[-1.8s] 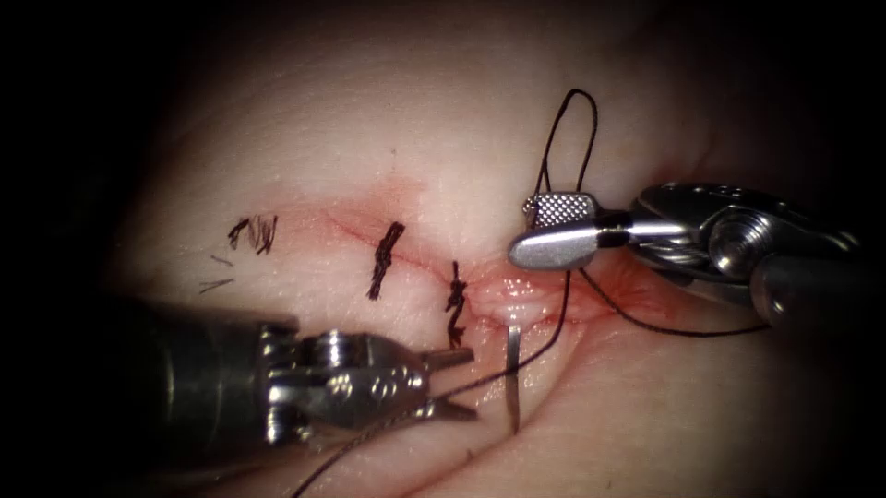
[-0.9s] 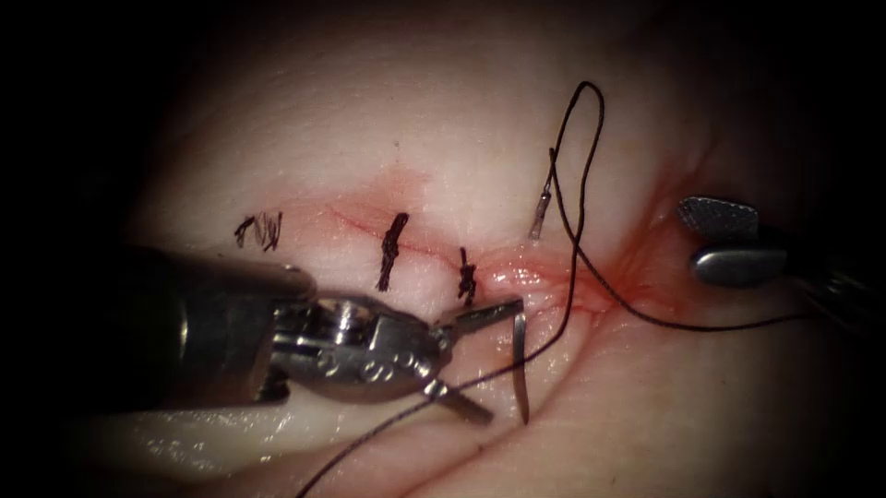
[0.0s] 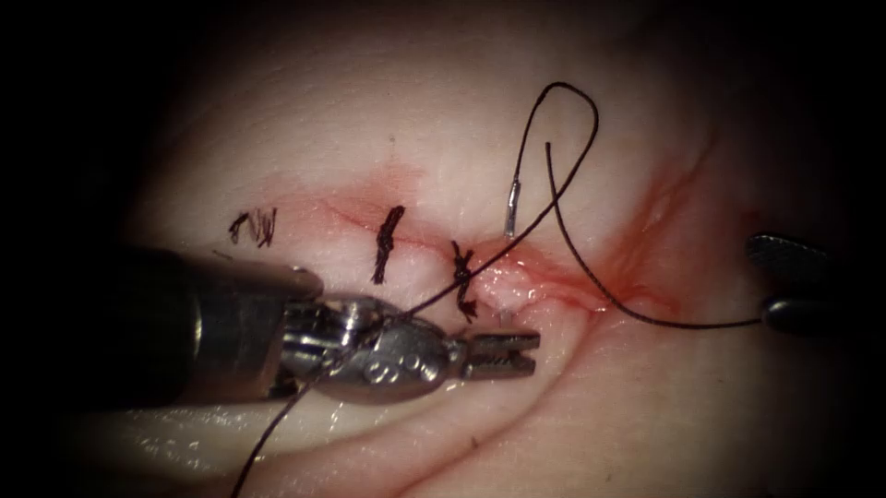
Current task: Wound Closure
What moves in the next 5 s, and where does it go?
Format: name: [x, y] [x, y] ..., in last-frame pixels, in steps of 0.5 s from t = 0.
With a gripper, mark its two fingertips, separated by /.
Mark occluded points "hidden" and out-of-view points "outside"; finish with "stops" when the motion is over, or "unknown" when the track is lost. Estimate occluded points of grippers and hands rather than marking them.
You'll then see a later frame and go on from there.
curved metal suture needle: [507, 284] [480, 307] [410, 380] [422, 353] [440, 317] [465, 268] [491, 220] [520, 234] [545, 288] [550, 296] [561, 292]
black suture thread: [523, 260] [519, 271] [554, 356] [568, 358] [578, 352] [579, 334] [581, 315] [586, 306] [599, 312] stops
left gripper: [539, 339]/[534, 367] [501, 357]/[497, 389] [419, 412]/[410, 451] [438, 389]/[431, 431] [463, 361]/[457, 406] [496, 327]/[493, 374] [530, 293]/[528, 342] [557, 319]/[555, 362] [568, 380]/[561, 413] [574, 387]/[565, 417] [550, 344]/[545, 427]
right gripper: [748, 248]/[763, 313] [725, 271]/[724, 286] [619, 245]/[598, 358] [556, 353]/[548, 405] [528, 404]/[524, 426] [551, 370]/[541, 408] [573, 336]/[558, 390] [615, 293]/[595, 351] [627, 249]/[620, 291] [591, 252]/[586, 292] [576, 245]/[572, 278]

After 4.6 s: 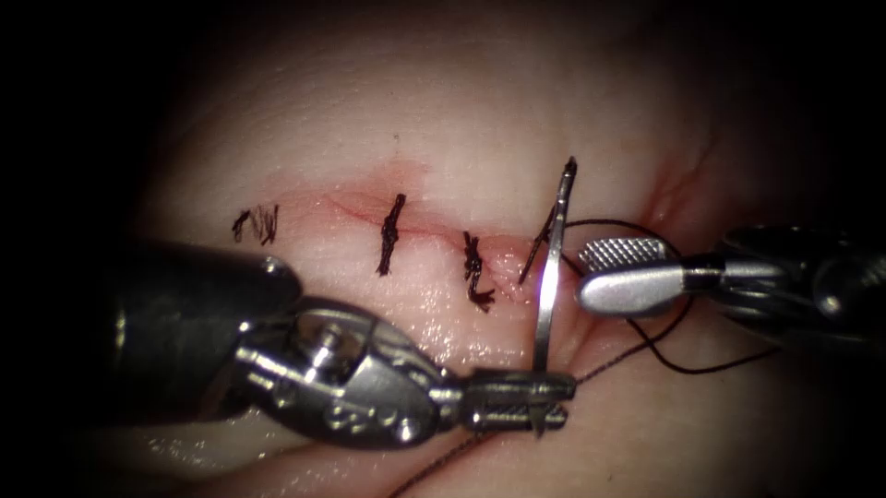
curved metal suture needle: [550, 296] [563, 290] [577, 285] [591, 279] [596, 242] [595, 229] [583, 224] [567, 220] [548, 230] [526, 248] [527, 248]
black suture thread: [601, 313] [602, 311] [603, 309] [604, 307] [605, 293] [604, 288] [592, 288] [578, 288] [564, 294] [552, 303] [552, 304]
left gripper: [574, 386]/[566, 416] [544, 333]/[539, 429] [514, 281]/[513, 442] [483, 228]/[486, 455] [508, 279]/[506, 299] [521, 286]/[520, 300] [513, 287]/[510, 301] [499, 283]/[496, 296] [497, 281]/[492, 305] [501, 281]/[496, 323] [495, 295]/[491, 327]
right gripper: [581, 255]/[577, 295] [575, 242]/[570, 274] [569, 230]/[563, 253] [562, 217]/[556, 232] [577, 172]/[573, 188] [584, 151]/[578, 169] [583, 139]/[572, 158] [579, 128]/[563, 149] [564, 136]/[545, 159] [541, 159]/[521, 183] [539, 158]/[518, 184]

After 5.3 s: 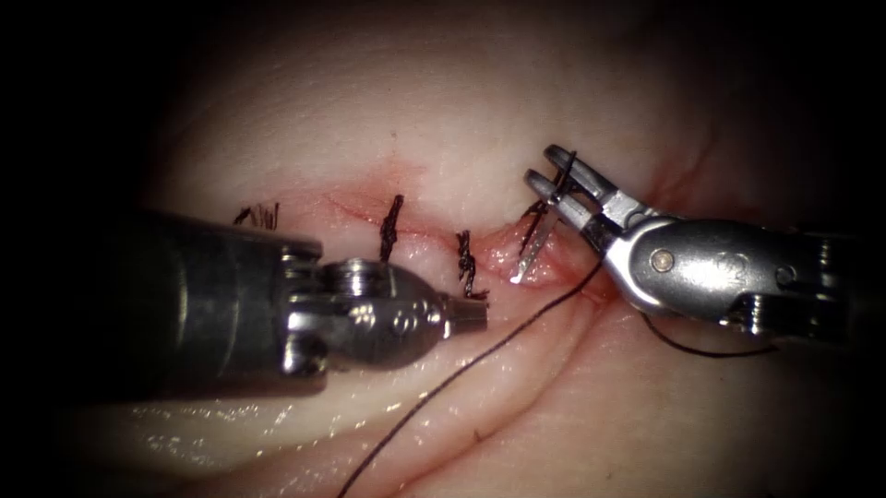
curved metal suture needle: [536, 241] [540, 242] [542, 244] [544, 245] [546, 245] [547, 237] [548, 229] [540, 241] [528, 270] [539, 266] [565, 240]
black suture thread: [556, 300] [568, 302] [571, 302] [575, 303] [577, 302] [573, 297] [569, 292] [559, 304] [549, 328] [555, 324] [571, 301]
left gripper: [487, 310]/[486, 324] [489, 331]/[487, 344] [497, 335]/[496, 349] [505, 339]/[504, 353] [511, 343]/[509, 358] [503, 348]/[503, 362] [496, 353]/[496, 366] [485, 357]/[485, 370] [469, 364]/[469, 379] [467, 367]/[467, 382] [475, 364]/[475, 379]
right gripper: [547, 148]/[526, 176] [548, 148]/[530, 176] [542, 150]/[526, 179] [536, 153]/[522, 183] [532, 153]/[520, 183] [535, 145]/[524, 173] [537, 137]/[527, 163] [532, 157]/[521, 181] [517, 198]/[506, 222] [533, 191]/[521, 216] [571, 149]/[556, 176]

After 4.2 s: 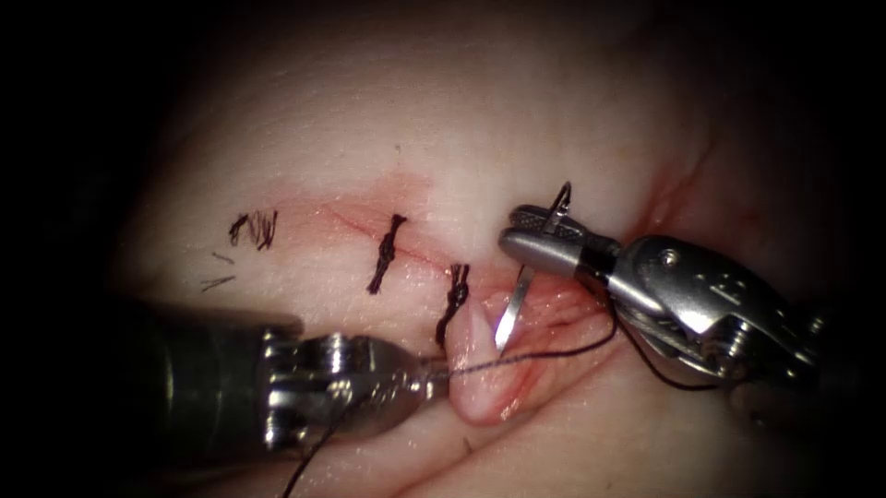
curved metal suture needle: [523, 282] [550, 256] [576, 230] [602, 203] [587, 223] [559, 245] [557, 253] [558, 241] [546, 270] [531, 311] [516, 351]
black suture thread: [545, 338] [561, 314] [577, 291] [592, 268] [585, 273] [561, 291] [557, 300] [566, 294] [560, 310] [552, 333] [543, 356]
left gripper: [462, 368]/[462, 383] [470, 366]/[470, 380] [478, 363]/[478, 378] [486, 361]/[486, 375] [484, 359]/[484, 374] [481, 358]/[481, 373] [484, 358]/[484, 373] [493, 362]/[494, 377] [486, 372]/[487, 387] [474, 385]/[475, 399] [462, 397]/[462, 411]
right gripper: [511, 216]/[500, 239] [548, 174]/[535, 200] [586, 132]/[570, 160] [623, 90]/[605, 120] [609, 110]/[591, 138] [569, 150]/[550, 178] [559, 165]/[542, 193] [559, 149]/[545, 176] [545, 181]/[531, 208] [526, 226]/[513, 253] [508, 271]/[496, 299]

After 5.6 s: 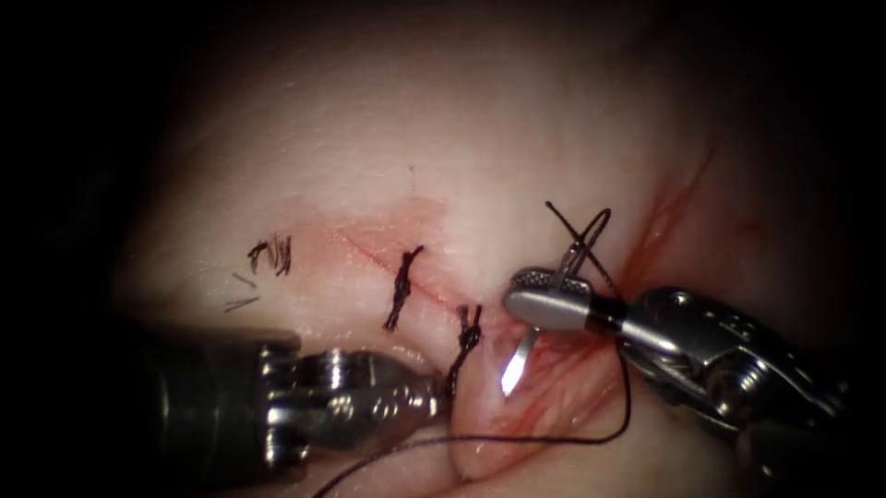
curved metal suture needle: [527, 346] [538, 332] [544, 326] [510, 307] [485, 284] [473, 271] [483, 271] [474, 282] [465, 292] [472, 293] [481, 291]
black suture thread: [565, 365] [579, 355] [570, 341] [550, 325] [536, 309] [542, 298] [566, 306] [556, 306] [547, 306] stops
left gripper: [465, 390]/[465, 404] [476, 384]/[476, 398] [474, 372]/[474, 387] [438, 370]/[438, 386] [426, 364]/[426, 380] [433, 378]/[433, 394] [461, 423]/[464, 442] [505, 423]/[507, 441] [548, 423]/[551, 439] [561, 410]/[564, 426] [566, 393]/[569, 410]
right gripper: [511, 279]/[503, 300] [515, 272]/[512, 289] [527, 281]/[525, 292] [534, 295]/[531, 307] [520, 284]/[516, 297] [510, 258]/[507, 269] [521, 253]/[518, 264] [507, 252]/[504, 264] [494, 251]/[490, 263] [490, 239]/[487, 264] [488, 225]/[486, 265]

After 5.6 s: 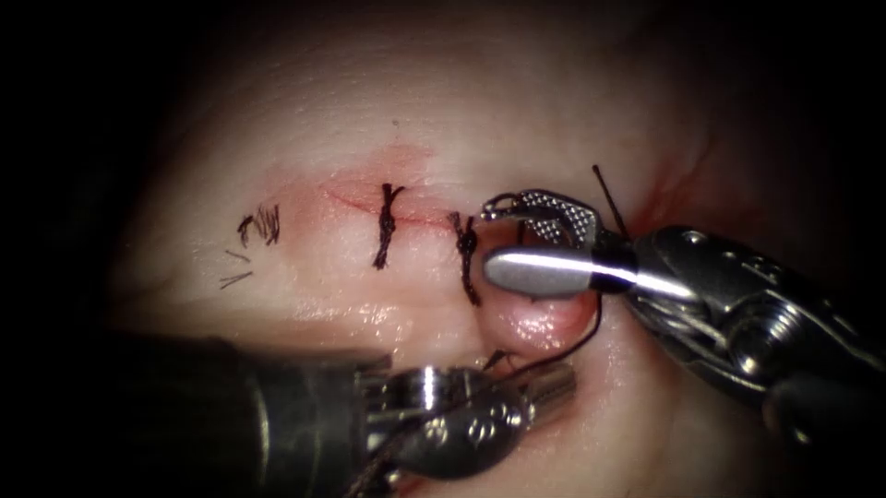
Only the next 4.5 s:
curved metal suture needle: [493, 289] [509, 267] [525, 246] [539, 226] [544, 215] [545, 230] [545, 250] [536, 264] [547, 258] [558, 251]
black suture thread: [544, 315] [553, 306] [563, 298] [570, 290] [568, 286] [568, 291] [570, 296] [575, 295] [580, 290] [571, 289]
left gripper: [572, 372]/[576, 391] [574, 382]/[578, 400] [577, 392]/[581, 409] [576, 398]/[580, 414] [562, 387]/[567, 405] [552, 382]/[557, 399] [552, 386]/[556, 400] [555, 383]/[558, 397] [550, 374]/[554, 392] [508, 308]/[514, 327]
right gripper: [486, 209]/[485, 267] [505, 183]/[491, 243] [523, 157]/[498, 219] [537, 137]/[506, 194] [531, 138]/[518, 167] [537, 175]/[533, 188] [542, 208]/[539, 218] [533, 229]/[530, 240] [519, 229]/[535, 238] [540, 183]/[571, 193]

